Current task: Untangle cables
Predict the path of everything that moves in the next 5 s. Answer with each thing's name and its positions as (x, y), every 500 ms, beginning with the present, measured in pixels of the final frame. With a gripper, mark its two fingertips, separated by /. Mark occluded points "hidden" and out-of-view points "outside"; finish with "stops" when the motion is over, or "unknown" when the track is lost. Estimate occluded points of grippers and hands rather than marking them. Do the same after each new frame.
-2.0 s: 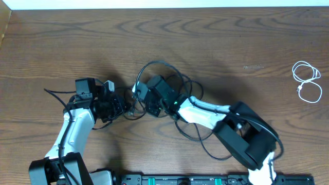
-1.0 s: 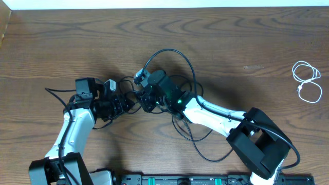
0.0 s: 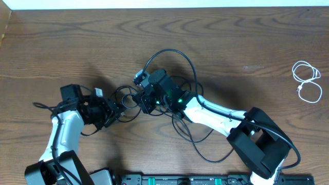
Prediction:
long black cable: (182, 114) (182, 114) (182, 114) (182, 114) (182, 114) (181, 114) (181, 115) (185, 116) (188, 118) stops
short black cable: (148, 102) (148, 101) (149, 101) (148, 100) (147, 100) (146, 99) (149, 99) (154, 100) (159, 101) (162, 101) (165, 101)
robot's left gripper: (120, 114)/(125, 108) (127, 112)/(131, 106) (135, 115)/(138, 108) (133, 114)/(137, 108) (127, 107)/(128, 106) (119, 107)/(119, 106) (124, 105)/(124, 104) (137, 104)/(137, 103) (138, 103)/(139, 103) stops
robot's right gripper: (134, 98)/(134, 98) (135, 95)/(135, 95) (135, 96)/(135, 96) (140, 95)/(140, 95) (133, 98)/(133, 98) (133, 100)/(133, 100) (141, 96)/(145, 92) (141, 98)/(147, 89) (148, 96)/(148, 96) (154, 92)/(154, 92) (169, 97)/(171, 96)

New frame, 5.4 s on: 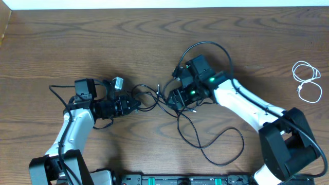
short black cable: (168, 101) (168, 101) (168, 101) (168, 101) (168, 100) (177, 96) (243, 92) (304, 85) (295, 97) (300, 98) (294, 101)
robot's left gripper: (139, 103)/(140, 103) (139, 103)/(139, 103) (139, 103)/(139, 103) (139, 103)/(139, 103) (137, 103)/(137, 103) (128, 107)/(129, 106) (126, 109)/(127, 108) (115, 115)/(131, 104) (106, 121)/(120, 106) stops
robot's right gripper: (167, 102)/(179, 96) (161, 102)/(171, 94) (158, 117)/(175, 103) (169, 111)/(170, 111) (173, 114)/(173, 114) (184, 80)/(184, 80) (323, 58)/(323, 58) outside outside outside outside

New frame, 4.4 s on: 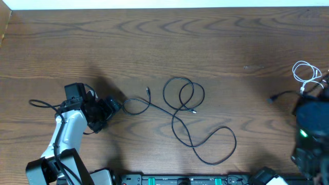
long black cable: (184, 115) (184, 115) (184, 115) (184, 115) (184, 115) (184, 115) (183, 115) (182, 114) (180, 110) (177, 106) (196, 99)
short black cable: (301, 98) (295, 100) (290, 103) (288, 104) stops
robot's right gripper: outside outside outside (304, 91)/(326, 113) (280, 95)/(301, 116) (223, 108)/(243, 123) (196, 121)/(216, 136) (188, 120)/(207, 135) (181, 107)/(200, 120) (189, 103)/(202, 110) (201, 89)/(201, 89)

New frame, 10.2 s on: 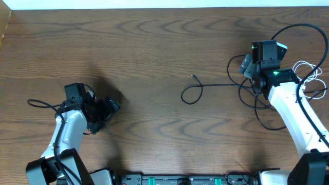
robot's right gripper: (249, 63)/(274, 74) (249, 63)/(274, 74) (264, 54)/(291, 69) (277, 53)/(306, 70) (277, 63)/(307, 80) (280, 98)/(311, 115) (291, 110)/(323, 128) (295, 129)/(325, 145) (294, 129)/(324, 140) (293, 112)/outside (267, 99)/(308, 97)

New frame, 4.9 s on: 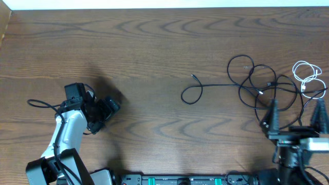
robot's right gripper: (272, 100)/(314, 98) (252, 98)/(287, 95) (240, 105)/(269, 101) stops

